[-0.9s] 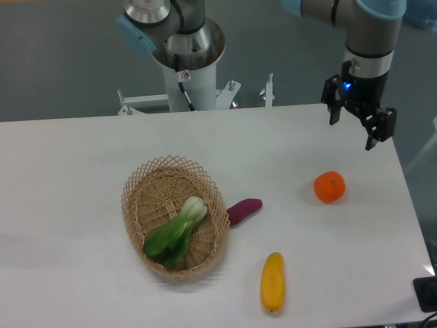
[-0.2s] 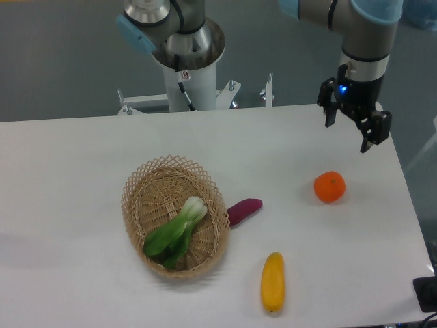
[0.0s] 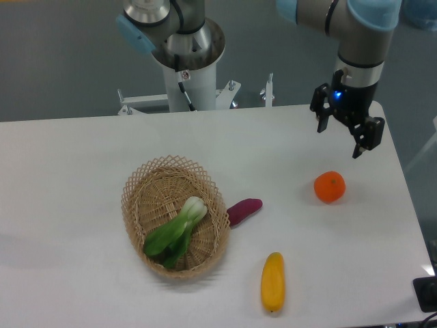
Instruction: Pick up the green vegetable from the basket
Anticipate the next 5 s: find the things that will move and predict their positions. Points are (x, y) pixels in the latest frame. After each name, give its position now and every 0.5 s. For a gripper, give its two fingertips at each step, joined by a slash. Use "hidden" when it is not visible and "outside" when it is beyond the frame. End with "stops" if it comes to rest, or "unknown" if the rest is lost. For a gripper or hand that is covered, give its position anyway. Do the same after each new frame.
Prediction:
green bok choy: (175, 232) (175, 232) (175, 232) (175, 232) (175, 232) (175, 232) (174, 233) (181, 231) (205, 228) (228, 224) (265, 205)
gripper: (355, 155)/(323, 131) (317, 175)/(280, 154) (248, 203)/(212, 183) (210, 229)/(177, 210) (199, 234)/(168, 215) (197, 233)/(167, 213) (191, 231)/(167, 216) (189, 229)/(176, 221) (192, 228)/(181, 221) (231, 224)/(219, 217) (291, 203)/(278, 196)

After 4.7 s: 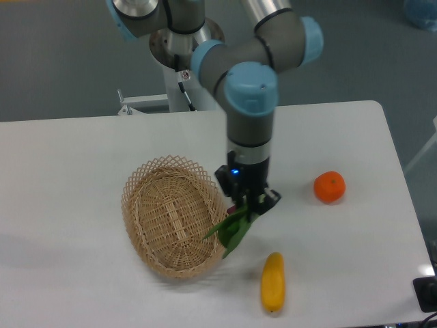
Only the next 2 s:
green bok choy: (236, 223) (280, 196) (324, 169) stops
gripper: (251, 220)/(238, 213) (313, 191)/(301, 183) (337, 166)/(325, 158) stops

